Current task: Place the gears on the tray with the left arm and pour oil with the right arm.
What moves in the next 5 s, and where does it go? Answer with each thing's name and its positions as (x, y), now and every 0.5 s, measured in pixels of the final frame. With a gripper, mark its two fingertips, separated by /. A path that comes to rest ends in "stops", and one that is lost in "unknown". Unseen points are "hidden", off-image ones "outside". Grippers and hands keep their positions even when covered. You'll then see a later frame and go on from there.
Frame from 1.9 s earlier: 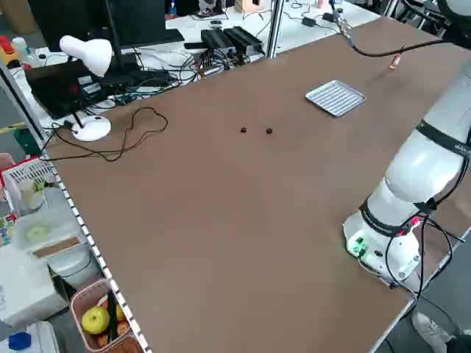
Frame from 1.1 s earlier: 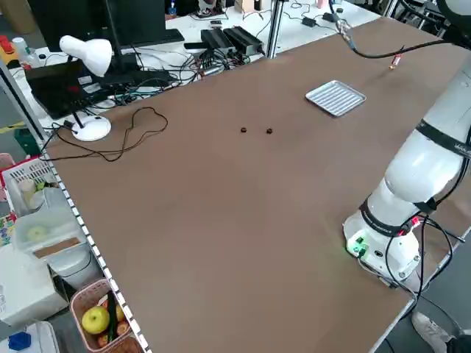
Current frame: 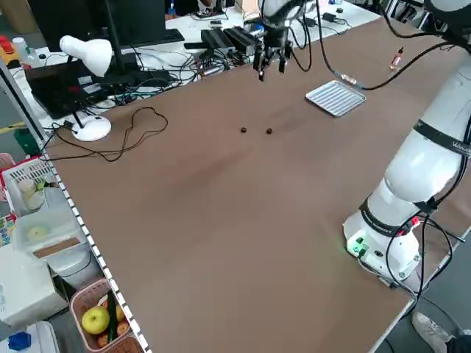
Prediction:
small oil bottle with red label: (396, 60) (396, 60) (396, 60) (396, 60) (396, 60) (396, 60) (396, 60) (396, 60) (395, 58) (394, 53) (394, 47)
left gripper: (261, 80)/(282, 72) (262, 93)/(281, 86) (263, 107)/(281, 99) (263, 116)/(279, 109) (262, 124)/(278, 117) (260, 131)/(276, 125) (260, 134)/(275, 129) (261, 135)/(276, 130) (262, 136)/(275, 130) (265, 135)/(272, 131) (272, 129)/(276, 126)
right gripper: (439, 42)/(444, 49) (425, 43)/(431, 49) (412, 45)/(418, 50) (404, 48)/(411, 52) (400, 51)/(407, 55) (395, 55)/(403, 59) (394, 57)/(401, 60) (394, 58)/(399, 61) (393, 56)/(398, 59) (392, 51)/(397, 54) (392, 46)/(397, 49)

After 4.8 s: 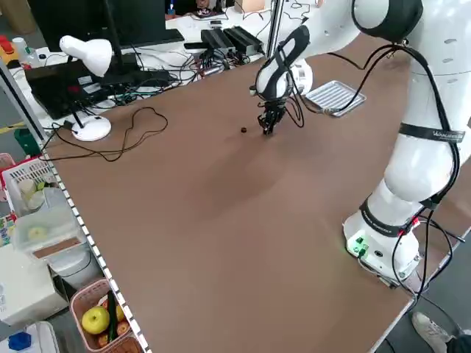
small black gear: (269, 131) (282, 119) (305, 101) (330, 89) (342, 92) (339, 97) (336, 103) stops
small oil bottle with red label: (394, 50) (394, 43) (393, 39) (390, 43) (385, 53) (384, 55) (383, 57) (381, 57) hidden hidden hidden
left gripper: (266, 134)/(271, 132) (280, 121)/(284, 118) (304, 103)/(307, 101) (329, 91)/(331, 89) (341, 93)/(343, 91) (337, 99)/(340, 95) (334, 104)/(338, 99) (316, 92)/(324, 86) (281, 97)/(294, 91) (252, 104)/(269, 97) (244, 114)/(262, 107)
right gripper: (392, 49)/(397, 51) (392, 41)/(397, 44) (391, 37)/(396, 40) (388, 41)/(393, 44) (383, 51)/(387, 55) (383, 53)/(386, 57) stops

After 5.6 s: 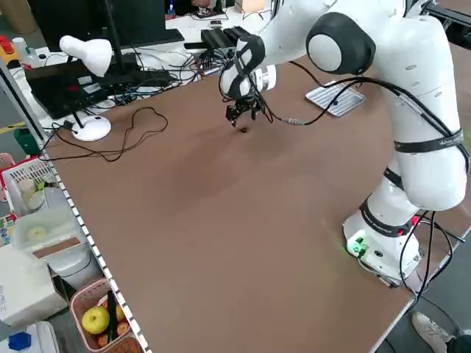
small black gear: (244, 130) (244, 130) (244, 130) (245, 128) (255, 120) (264, 111) (288, 98) (318, 89) (322, 95) (326, 101) (328, 105)
left gripper: (234, 126)/(254, 120) (235, 130)/(253, 124) (235, 133)/(251, 127) (238, 133)/(252, 128) (249, 124)/(260, 120) (261, 114)/(268, 111) (287, 100)/(291, 98) (317, 89)/(321, 86) (324, 92)/(328, 87) (330, 96)/(335, 89) (323, 92)/(331, 85)

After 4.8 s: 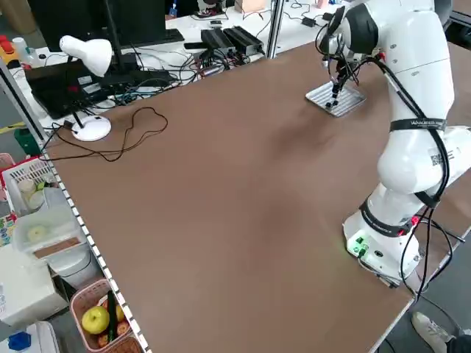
small oil bottle with red label: (380, 57) (376, 62) (372, 67) (370, 72) (367, 76) (365, 80) (363, 84) (362, 88) (361, 88) (361, 89) (366, 79)
left gripper: (333, 98)/(339, 90) (308, 84)/(318, 77) (283, 71)/(296, 64) (265, 60)/(282, 54) (249, 51)/(269, 44) (238, 41)/(260, 35) (243, 31)/(266, 26) (248, 21)/(272, 16) stops
right gripper: (379, 54)/(381, 59) (376, 59)/(377, 65) (372, 64)/(373, 70) (370, 69)/(370, 75) (368, 73)/(367, 79) (365, 77)/(365, 83) (364, 81)/(364, 87) (362, 85)/(363, 90) (361, 85)/(363, 91) (361, 86)/(362, 92) (366, 76)/(367, 82)

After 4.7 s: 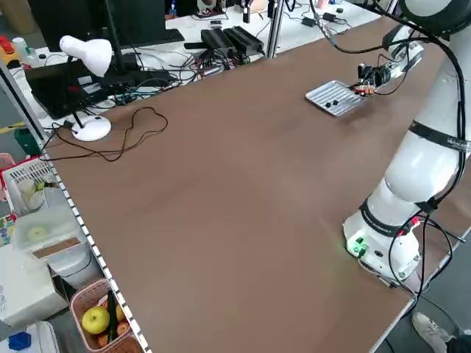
small oil bottle with red label: (361, 90) (369, 72) (377, 55) (386, 37) (390, 43) (395, 48) (398, 50) (400, 51) (398, 54) (397, 58) (396, 60)
right gripper: (361, 87)/(362, 93) (369, 69)/(370, 75) (378, 52)/(377, 58) (386, 35)/(385, 40) (390, 40)/(391, 44) (393, 45)/(397, 48) (396, 48)/(401, 51) (398, 48)/(403, 51) (396, 52)/(402, 55) stops

